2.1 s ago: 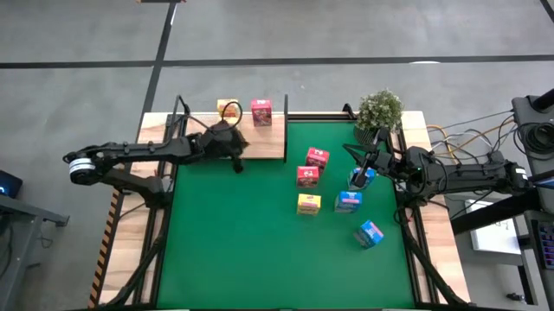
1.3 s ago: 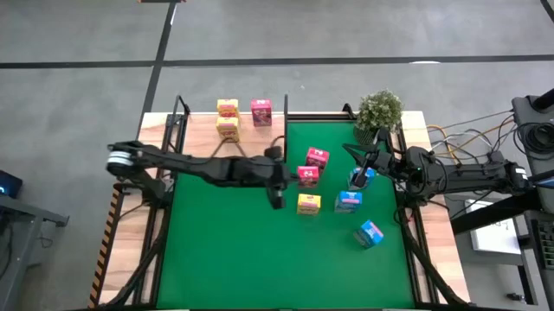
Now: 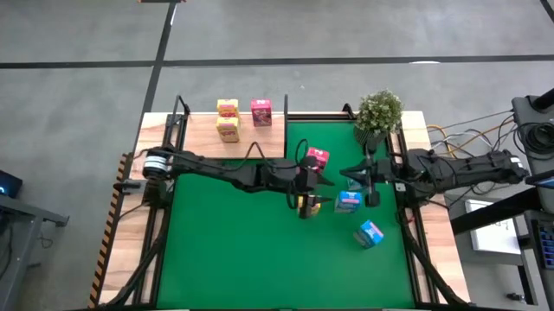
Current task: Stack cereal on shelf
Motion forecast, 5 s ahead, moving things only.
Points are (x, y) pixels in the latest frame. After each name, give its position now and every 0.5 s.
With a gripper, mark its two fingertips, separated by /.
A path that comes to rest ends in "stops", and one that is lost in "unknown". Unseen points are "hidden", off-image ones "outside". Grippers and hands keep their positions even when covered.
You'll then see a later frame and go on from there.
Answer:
robot's left gripper: (337, 187)/(336, 199) (348, 191)/(348, 203) (349, 190)/(349, 202) (349, 187)/(349, 206) (349, 190)/(349, 206) (347, 192)/(347, 208) (348, 192)/(347, 209) (313, 177)/(313, 197) (272, 162)/(274, 182) (265, 161)/(267, 181) (267, 163)/(269, 182)
robot's right gripper: (340, 174)/(340, 174) (352, 200)/(352, 200) (353, 203)/(353, 203) (349, 196)/(349, 196) (349, 196)/(349, 196) (349, 197)/(349, 197) (358, 192)/(358, 192) (347, 182)/(347, 182) (347, 197)/(347, 197) (348, 204)/(349, 199) (348, 210)/(350, 194)

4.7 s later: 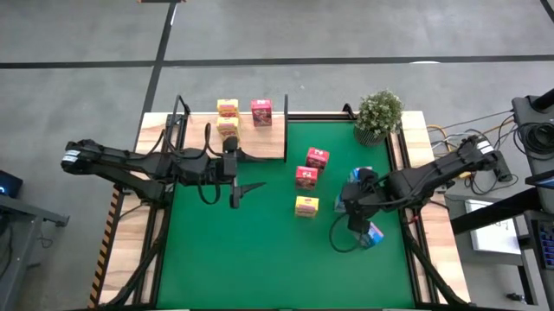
blue cereal box: (348, 202) (348, 202) (348, 202) (346, 201) (335, 191) (318, 178) (309, 179) (300, 179) (295, 181) (292, 184) (290, 184)
robot's left gripper: (265, 161)/(267, 181) (269, 163)/(270, 183) (270, 163)/(271, 183) (270, 163)/(271, 183) (270, 164)/(271, 184) (282, 172)/(283, 191) (288, 175)/(290, 193) (289, 173)/(291, 191) (289, 174)/(291, 192) (291, 175)/(292, 192) (291, 178)/(292, 189)
robot's right gripper: (347, 210)/(349, 199) (349, 207)/(351, 190) (343, 208)/(343, 196) (342, 205)/(343, 198) (338, 191)/(338, 183) (314, 182)/(314, 173) (299, 191)/(298, 183) (298, 187)/(297, 179) (296, 186)/(296, 178) (293, 187)/(293, 179) (293, 190)/(293, 176)

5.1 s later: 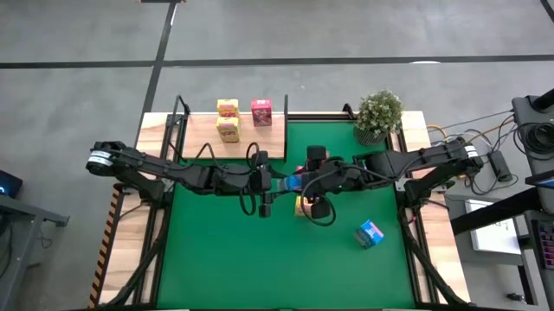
blue cereal box: (290, 184) (293, 193) (281, 201) (266, 192) stops
robot's left gripper: (291, 178)/(292, 189) (288, 187)/(289, 199) (277, 196)/(276, 208) (260, 186)/(259, 199) (259, 182)/(260, 194) (259, 182)/(259, 195) (259, 181)/(259, 194) (260, 182)/(260, 195) (260, 181)/(260, 195) (259, 179)/(259, 198) (249, 175)/(249, 197)
robot's right gripper: (293, 190)/(293, 175) (308, 180)/(308, 161) (309, 187)/(309, 170) (296, 201)/(295, 179) (279, 203)/(279, 181) (279, 199)/(280, 177) (275, 199)/(276, 177) (273, 198)/(273, 180) (273, 197)/(273, 183) stops

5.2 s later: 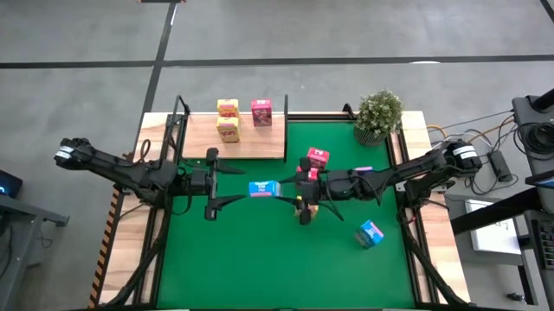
blue cereal box: (265, 189) (268, 189) (270, 188) (270, 188) (272, 195) (272, 200) (271, 200) (271, 200) (270, 200) (270, 200) (274, 195)
robot's left gripper: (246, 173)/(246, 195) (263, 177)/(264, 198) (265, 174)/(268, 194) (263, 177)/(265, 194) (263, 178)/(266, 195) (258, 187)/(260, 203) (250, 189)/(252, 205) (240, 180)/(244, 196) (244, 184)/(247, 200) stops
robot's right gripper: (275, 195)/(275, 183) (278, 193)/(278, 182) (278, 194)/(278, 182) (278, 194)/(278, 182) (278, 195)/(278, 181) (279, 198)/(279, 183) (269, 205)/(268, 188) (267, 209)/(266, 192) (267, 208)/(267, 193) (266, 206)/(266, 196) (267, 200)/(266, 192)

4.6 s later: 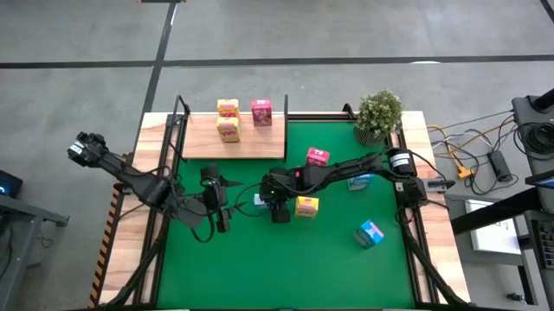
blue cereal box: (270, 200) (274, 193) (279, 186) (282, 185) (282, 186) (282, 186) (282, 186) (281, 187) (277, 187) (237, 162) (197, 135)
robot's left gripper: (244, 184)/(247, 200) (245, 184)/(248, 201) (253, 192)/(254, 210) (264, 179)/(268, 200) (274, 172)/(279, 192) (275, 177)/(278, 194) (276, 179)/(278, 191) (276, 180)/(278, 191) (273, 179)/(275, 190) (237, 156)/(241, 167) (190, 125)/(198, 131)
robot's right gripper: (266, 205)/(266, 196) (270, 199)/(269, 191) (285, 193)/(284, 183) (289, 191)/(289, 181) (289, 191)/(289, 181) (289, 191)/(288, 181) (289, 191)/(288, 181) (289, 194)/(288, 181) (290, 196)/(289, 177) (293, 187)/(293, 169) (293, 188)/(293, 169)

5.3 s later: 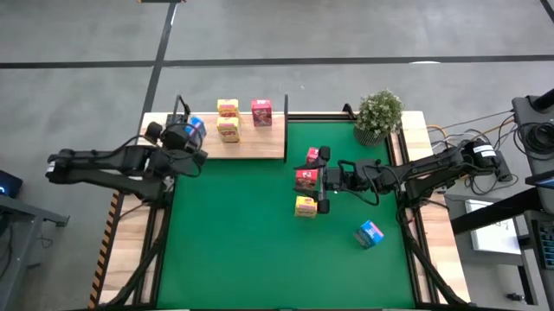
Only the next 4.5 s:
blue cereal box: (193, 132) (194, 139) hidden hidden (197, 190) (197, 188) (197, 185) stops
robot's left gripper: (187, 124)/(196, 129) (191, 132)/(199, 136) (188, 134)/(197, 137) (186, 134)/(197, 137) (206, 142)/(216, 147) (204, 186)/(213, 189) (185, 183)/(198, 187) (188, 181)/(201, 185) (191, 183)/(203, 186) (195, 183)/(208, 187)

